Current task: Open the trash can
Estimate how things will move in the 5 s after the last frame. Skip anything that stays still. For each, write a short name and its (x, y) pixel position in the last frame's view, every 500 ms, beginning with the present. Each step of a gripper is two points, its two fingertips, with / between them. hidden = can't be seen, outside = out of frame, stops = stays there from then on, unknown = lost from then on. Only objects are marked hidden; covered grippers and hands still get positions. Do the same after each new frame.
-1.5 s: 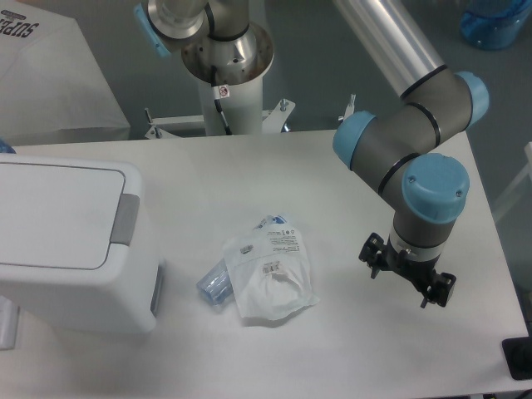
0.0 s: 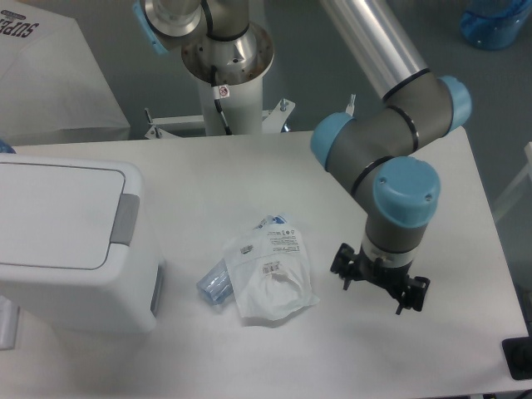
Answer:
white trash can lid: (55, 215) (55, 215) (55, 215) (55, 215) (55, 215) (55, 215) (55, 215) (55, 215) (55, 215) (55, 215) (40, 199)
gripper: (399, 307)/(350, 285) (362, 314)/(312, 295) (313, 310)/(260, 291) (273, 287)/(216, 265) (246, 283)/(189, 255) (239, 262)/(179, 236) (211, 231)/(152, 204) (189, 245)/(132, 216) (189, 251)/(133, 223) (186, 254)/(131, 226) (186, 254)/(130, 226)

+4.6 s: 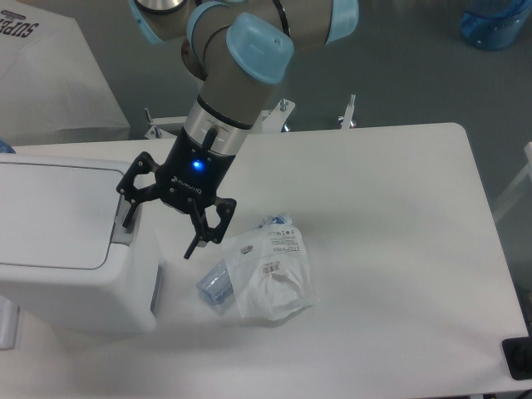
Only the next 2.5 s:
white trash can lid: (55, 215) (40, 199) hidden hidden hidden hidden
gripper: (186, 254)/(131, 226) (186, 254)/(130, 226) (185, 251)/(129, 222) (217, 263)/(157, 235) (353, 305)/(296, 290) (408, 317)/(354, 298)

